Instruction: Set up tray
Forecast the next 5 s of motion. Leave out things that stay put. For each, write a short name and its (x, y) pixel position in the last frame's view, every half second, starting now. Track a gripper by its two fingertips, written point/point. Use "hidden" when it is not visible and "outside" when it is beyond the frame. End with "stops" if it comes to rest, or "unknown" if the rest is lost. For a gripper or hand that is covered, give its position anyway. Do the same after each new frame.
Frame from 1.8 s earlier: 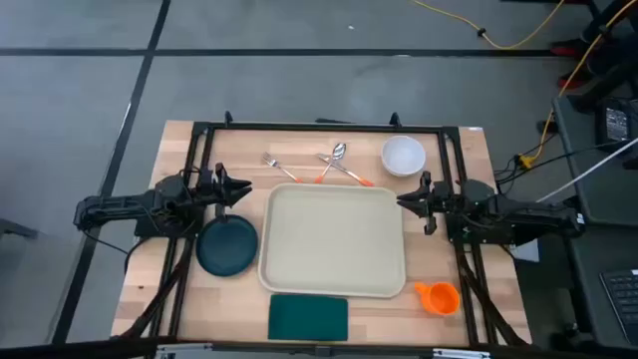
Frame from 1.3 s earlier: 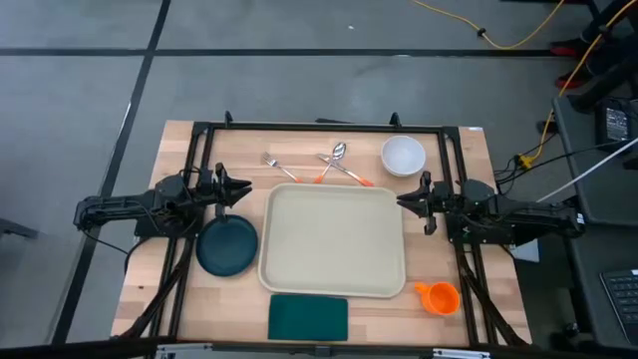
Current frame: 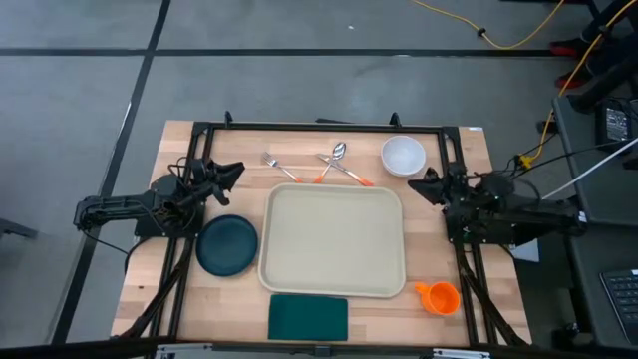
orange mug: (439, 298) (439, 298) (439, 298) (439, 298) (439, 298) (435, 293) (428, 259) (399, 228) (369, 210) (348, 192) (339, 183)
robot's left gripper: (243, 164)/(245, 167) (245, 166)/(246, 170) (252, 184)/(253, 188) (257, 190)/(257, 193) (258, 191)/(259, 194) (258, 192)/(259, 195) (259, 192)/(259, 196) (253, 181)/(253, 186) (275, 161)/(276, 174) (312, 176)/(311, 193) (324, 180)/(324, 195)
robot's right gripper: (408, 185)/(407, 183) (399, 221)/(400, 219) (422, 269)/(425, 267) (448, 289)/(466, 280) (441, 294)/(455, 286) (451, 290)/(452, 289) (448, 252)/(448, 252) (410, 212)/(410, 212) (358, 193)/(358, 192) (347, 176)/(347, 175) (346, 167)/(346, 166)

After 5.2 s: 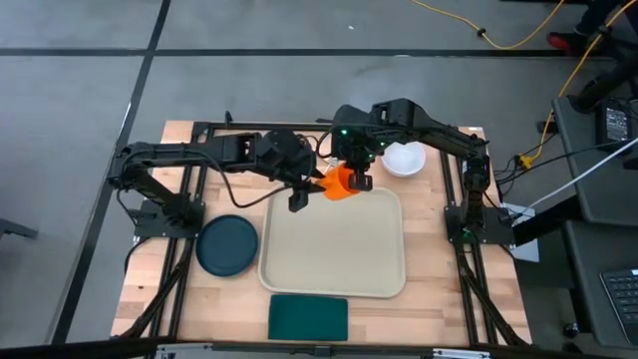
orange mug: (339, 182) (335, 179) (322, 153) (307, 138) (281, 163) (286, 184) (286, 182) (287, 191) (289, 200) stops
robot's left gripper: (324, 178)/(325, 188) (321, 174)/(321, 177) (310, 167)/(310, 169) (277, 131)/(278, 134) (268, 174)/(270, 176) (275, 194)/(276, 196) (277, 196)/(279, 197) (284, 209)/(285, 211) (286, 217)/(290, 223) (273, 213)/(276, 220) (242, 222)/(245, 230)
robot's right gripper: (346, 167)/(346, 167) (346, 169)/(346, 164) (354, 153)/(356, 136) (413, 126)/(423, 109) (416, 130)/(428, 118) (400, 132)/(410, 116) (400, 128)/(410, 112) (398, 130)/(408, 114) (397, 134)/(406, 117) (395, 139)/(403, 121) (396, 139)/(403, 122)

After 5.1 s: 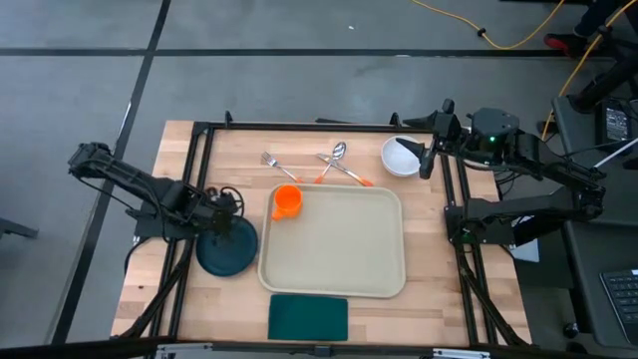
orange mug: (287, 201) (287, 201) (287, 201) (293, 200) (299, 200) (303, 200) stops
dark teal plate: (227, 245) (227, 245) (227, 245) (246, 238) (252, 221) (255, 202) (259, 195) (279, 218) (310, 245) (329, 258) (323, 260)
beige tray: (332, 240) (332, 240) (332, 240) (340, 240) (345, 240) (349, 240) stops
robot's left gripper: (231, 219)/(234, 227) (224, 214)/(229, 221) (228, 212)/(234, 218) (232, 219)/(234, 220) (239, 222)/(239, 223) (243, 204)/(243, 204) (231, 154)/(231, 154) (272, 192)/(272, 192) (304, 210)/(304, 210) (319, 225)/(319, 226) (311, 231)/(311, 231)
robot's right gripper: (396, 139)/(402, 122) (396, 138)/(402, 123) (395, 142)/(400, 127) (395, 144)/(399, 128) (395, 144)/(400, 128) (395, 144)/(399, 128) (388, 146)/(393, 131) (388, 148)/(393, 133) (388, 151)/(392, 135) (388, 158)/(389, 142) (389, 158)/(391, 141)

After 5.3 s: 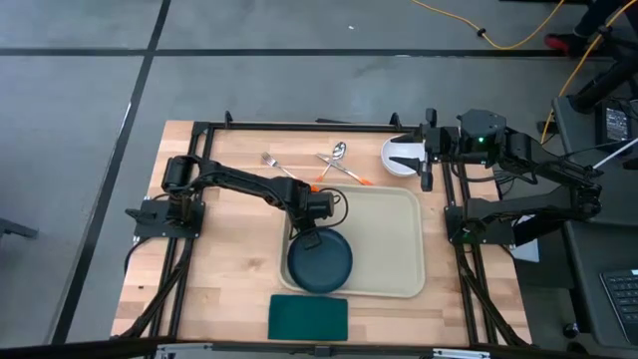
robot's left gripper: (309, 230)/(309, 230) (312, 225)/(312, 225) (311, 226)/(312, 229) (320, 225)/(324, 233) (301, 168)/(305, 175) (254, 151)/(256, 160) (228, 143)/(228, 153) (225, 131)/(227, 141) stops
robot's right gripper: (389, 158)/(391, 141) (389, 158)/(391, 141) (389, 159)/(390, 142) (390, 162)/(391, 146) (389, 160)/(391, 144) (390, 146)/(397, 128) (395, 160)/(408, 140) (383, 162)/(393, 145) (382, 165)/(392, 152) (390, 163)/(391, 162) (396, 150)/(396, 150)

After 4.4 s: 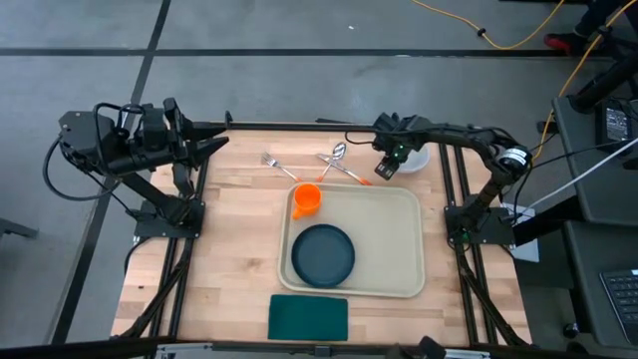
white bowl: (408, 153) (401, 157) (395, 161) (369, 193) (336, 233) (327, 243) (322, 246) stops
robot's left gripper: (227, 129)/(229, 138) (227, 131)/(229, 140) (226, 130)/(228, 140) (226, 140)/(227, 150) (232, 149)/(233, 159) (240, 155)/(242, 164) (251, 167)/(253, 176) (251, 166)/(253, 174) (252, 167)/(254, 175) (253, 172)/(254, 180) (243, 201)/(240, 210)
robot's right gripper: (389, 166)/(392, 162) (392, 151)/(392, 151) (402, 159)/(402, 158) (353, 252)/(353, 252) (336, 258)/(336, 258) (325, 272)/(325, 272) (323, 274)/(323, 273) (324, 277)/(324, 276) (324, 277)/(325, 265) (338, 287)/(346, 276) (332, 302)/(345, 296)

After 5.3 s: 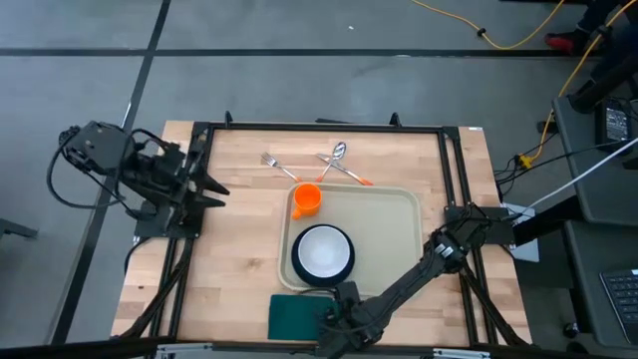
green napkin: (308, 318) (308, 318) (306, 318) (306, 318) (308, 318) (322, 319) (346, 321) (360, 313) (376, 297) (390, 284) (403, 273)
robot's left gripper: (230, 194)/(226, 204) (224, 190)/(220, 199) (225, 189)/(221, 198) (225, 188)/(221, 197) (225, 188)/(221, 197) (225, 188)/(221, 198) (225, 188)/(221, 198) (227, 177)/(225, 186) (229, 151)/(229, 160) (227, 138)/(229, 146) (221, 125)/(225, 132)
robot's right gripper: (333, 314)/(353, 310) (333, 317)/(352, 314) (329, 320)/(347, 317) (336, 318)/(343, 317) (340, 316)/(340, 316) (353, 317)/(353, 317) (375, 322)/(376, 322) (380, 308)/(380, 308) (398, 287)/(397, 287) (412, 241)/(412, 241) (421, 244)/(421, 244)

